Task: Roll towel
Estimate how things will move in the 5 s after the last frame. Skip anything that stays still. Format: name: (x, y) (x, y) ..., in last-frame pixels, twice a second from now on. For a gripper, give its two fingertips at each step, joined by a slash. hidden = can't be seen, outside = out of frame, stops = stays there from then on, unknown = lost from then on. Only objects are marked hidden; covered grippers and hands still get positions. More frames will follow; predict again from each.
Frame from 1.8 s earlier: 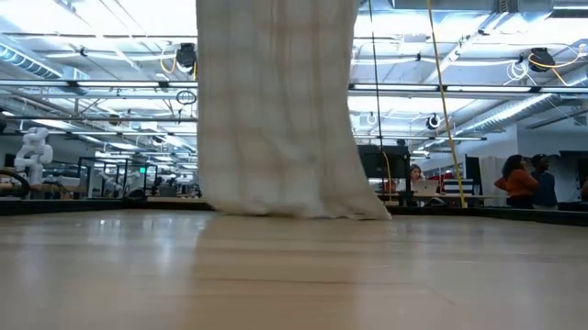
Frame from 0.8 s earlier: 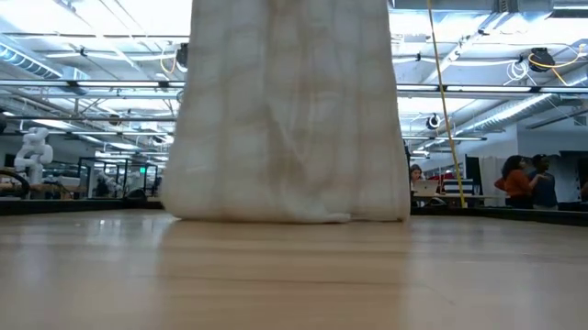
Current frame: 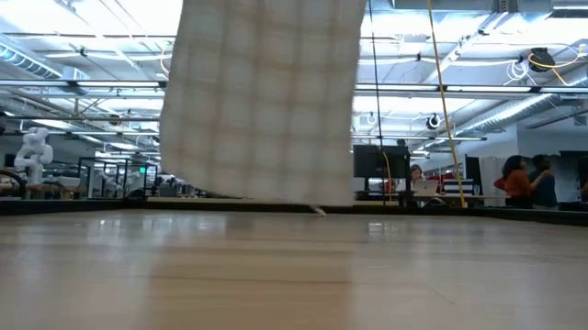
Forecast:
cream plaid towel: (264, 93) (235, 105) (269, 123) (280, 127) (263, 127) (261, 124) (309, 138) (365, 157) (367, 159) stops
robot's left gripper: outside outside outside outside outside outside outside outside outside (231, 61)/(232, 21) (192, 157)/(188, 141)

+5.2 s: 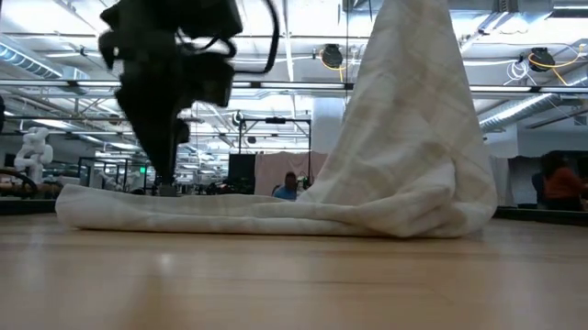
cream plaid towel: (366, 165) (366, 165) (366, 165) (366, 165) (357, 164) (331, 158) (318, 164) (335, 169) (338, 169) (305, 170) (264, 172)
robot's left gripper: (164, 186)/(161, 177) (94, 202)/(93, 201) (117, 170)/(118, 161) (103, 200)/(100, 184) (126, 201)/(126, 200) (103, 140)/(103, 139) (56, 113)/(56, 77) (206, 165)/(211, 150) (226, 207)/(224, 206) (176, 232)/(175, 232) (110, 224)/(110, 224)

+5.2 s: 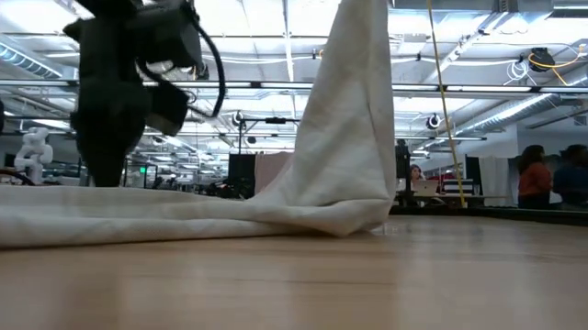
cream plaid towel: (248, 172) (257, 172) (257, 172) (259, 172) (270, 172) (280, 172) (283, 171) (295, 171) (299, 171) stops
robot's left gripper: (111, 196)/(111, 195) (251, 123)/(263, 110) (292, 155)/(308, 142) (310, 184)/(323, 170) (317, 122)/(317, 122) (309, 30)/(310, 30) (306, 115)/(311, 110) (350, 94)/(362, 78) (381, 89)/(387, 74) (391, 91)/(391, 90) (387, 37)/(387, 37)

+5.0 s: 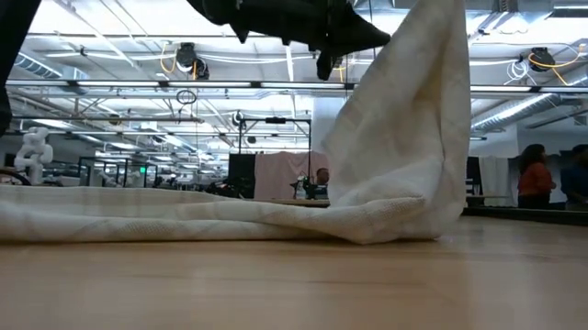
cream plaid towel: (303, 170) (305, 164) (305, 161) (305, 161) (305, 161) (304, 160) (303, 159) (301, 158) (292, 143) (281, 133) (266, 131)
robot's left gripper: (387, 37)/(387, 37) outside (350, 36)/(362, 17) (304, 136)/(327, 130) (293, 163)/(316, 162) (295, 169)/(317, 168) (305, 180)/(319, 180) (311, 161)/(312, 160) outside outside outside

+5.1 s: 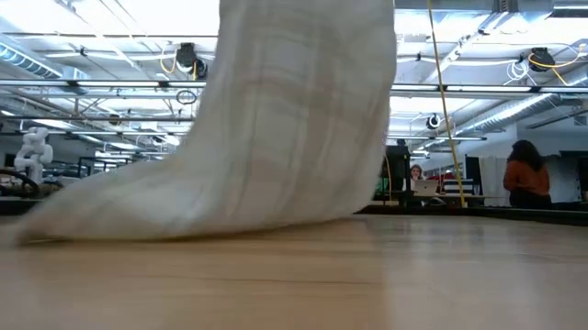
cream plaid towel: (263, 130) (271, 101) (290, 96) (297, 102) (292, 108) (293, 111) (292, 115) (279, 123) (294, 112) (247, 103) (275, 106)

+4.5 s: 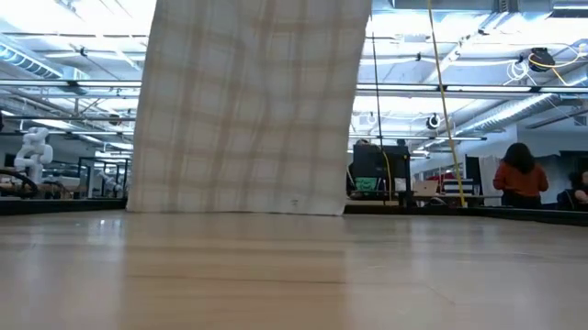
cream plaid towel: (247, 103) (275, 106) (286, 114) (292, 119) (292, 118) (291, 120) (294, 125) (311, 138) (333, 148) (328, 145) (324, 141)
robot's left gripper: outside outside outside outside outside outside outside outside (112, 42)/(112, 41) (131, 24)/(131, 24) (155, 37)/(155, 36)

